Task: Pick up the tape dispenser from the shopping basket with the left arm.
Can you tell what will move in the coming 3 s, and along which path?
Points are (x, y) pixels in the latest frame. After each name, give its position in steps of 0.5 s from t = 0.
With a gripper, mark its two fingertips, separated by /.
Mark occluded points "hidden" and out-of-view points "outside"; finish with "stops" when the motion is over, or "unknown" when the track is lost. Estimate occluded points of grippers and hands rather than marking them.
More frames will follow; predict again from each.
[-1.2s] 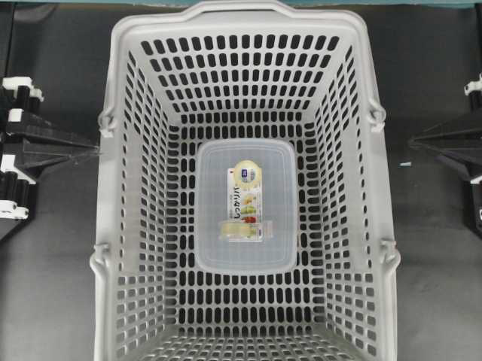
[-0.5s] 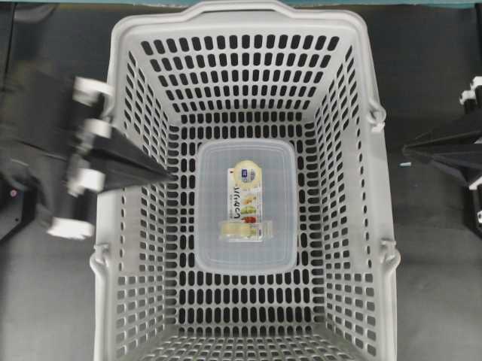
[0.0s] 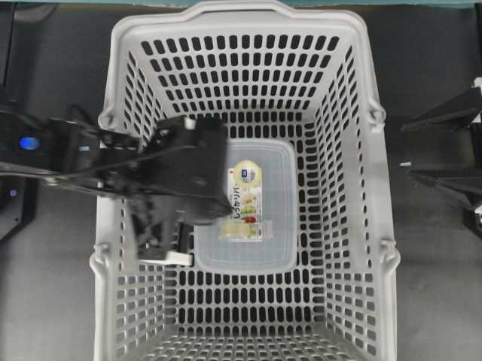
clear tape dispenser with yellowish tape: (246, 230) (246, 230) (246, 229) (252, 217) (256, 207) stops
left gripper: (232, 208)/(232, 212) (245, 213)/(243, 239) (243, 213)/(242, 241) (246, 208)/(245, 225) (250, 197)/(248, 217) stops

